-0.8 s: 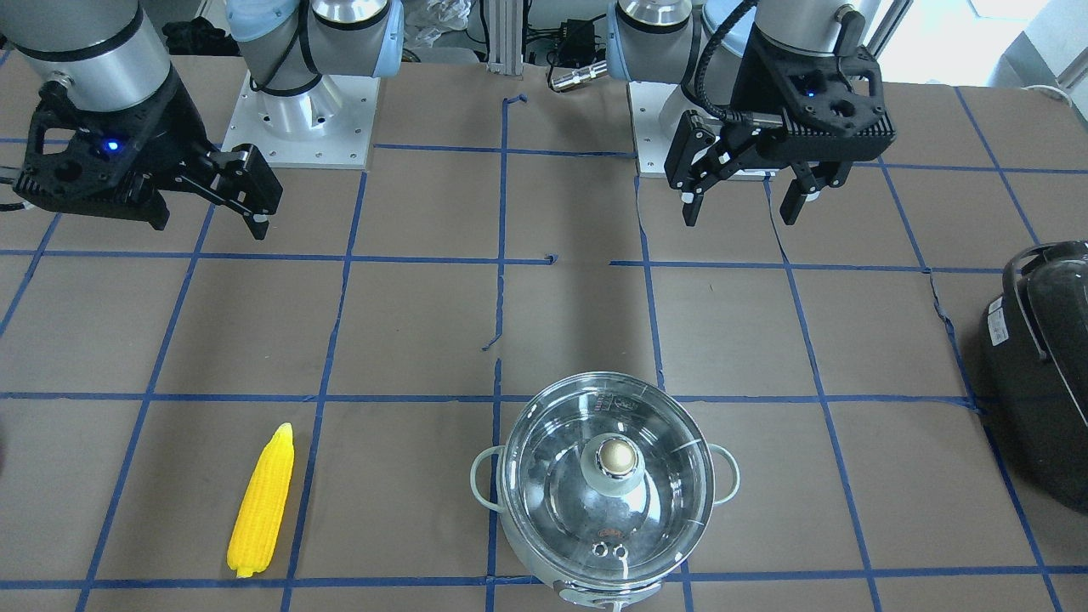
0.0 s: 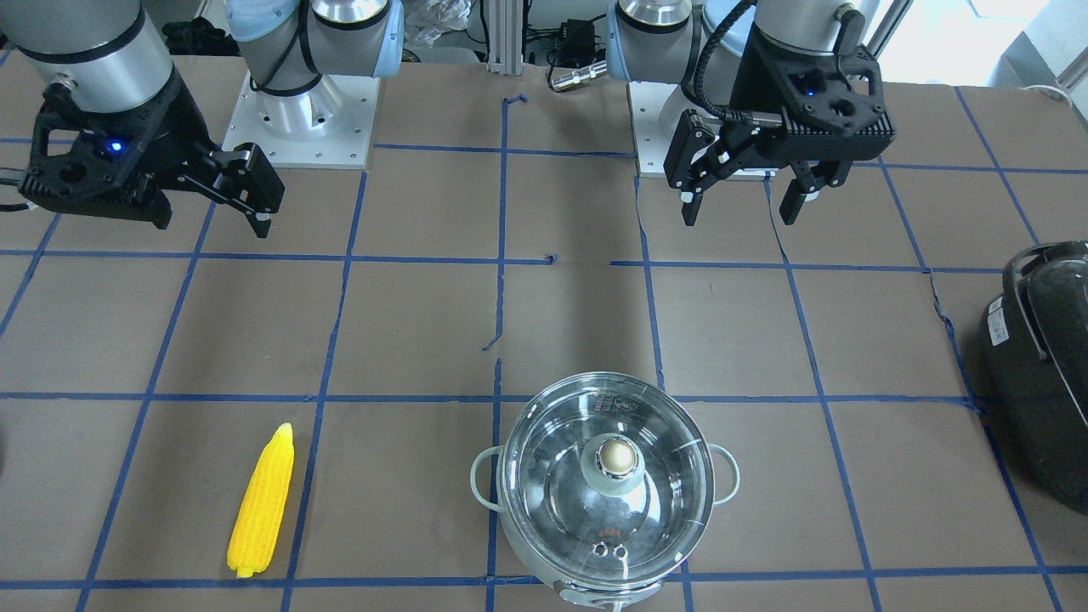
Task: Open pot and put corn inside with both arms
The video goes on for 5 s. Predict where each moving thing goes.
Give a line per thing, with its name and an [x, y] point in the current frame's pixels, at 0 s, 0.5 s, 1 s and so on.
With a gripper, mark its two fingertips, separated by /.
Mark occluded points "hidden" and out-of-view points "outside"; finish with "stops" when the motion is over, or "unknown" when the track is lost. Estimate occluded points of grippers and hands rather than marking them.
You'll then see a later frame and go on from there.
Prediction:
glass pot lid with knob: [607, 476] [607, 476] [607, 476] [607, 476] [607, 476] [607, 476] [607, 476] [607, 476] [607, 476] [613, 475] [678, 460]
robot's left gripper: [780, 220]/[690, 222] [780, 220]/[690, 221] [780, 221]/[690, 222] [779, 223]/[690, 224] [766, 253]/[674, 259] [704, 393]/[613, 401] [676, 454]/[592, 463] [665, 464]/[586, 471] [656, 463]/[584, 469] [637, 465]/[584, 469] [632, 458]/[590, 462]
robot's right gripper: [264, 232]/[172, 223] [265, 232]/[173, 224] [265, 234]/[173, 226] [268, 235]/[176, 228] [271, 254]/[181, 247] [272, 347]/[185, 340] [265, 443]/[187, 435] [289, 492]/[221, 485] [304, 508]/[239, 501] [285, 510]/[254, 506] [266, 513]/[232, 509]

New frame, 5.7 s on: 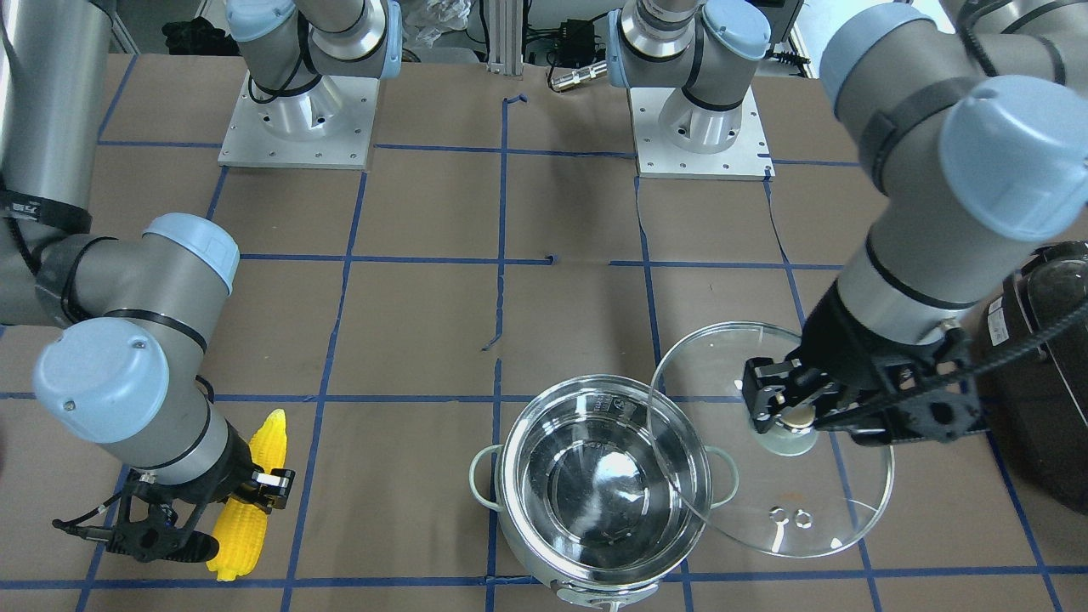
yellow corn cob: [252, 496] [383, 477] [513, 458] [591, 460] [612, 482] [608, 486] [603, 491] stops
glass pot lid with knob: [772, 439] [802, 430] [831, 421] [842, 415] [833, 412] stops
robot's left gripper: [798, 420]/[754, 425] [902, 407]/[863, 409] [872, 411]/[839, 411] [866, 407]/[834, 408] [856, 404]/[824, 405] [871, 403]/[824, 405] [899, 399]/[838, 405] [846, 363]/[772, 372] [790, 284]/[704, 289] [776, 227]/[689, 227] [777, 221]/[689, 221]
robot's right gripper: [271, 504]/[244, 501] [369, 482]/[339, 477] [522, 436]/[491, 434] [613, 452]/[584, 453] [625, 479]/[595, 481] [646, 473]/[579, 480] [636, 461]/[555, 469] [488, 385]/[401, 380] [349, 281]/[266, 276] [290, 224]/[204, 218] [283, 208]/[197, 202]

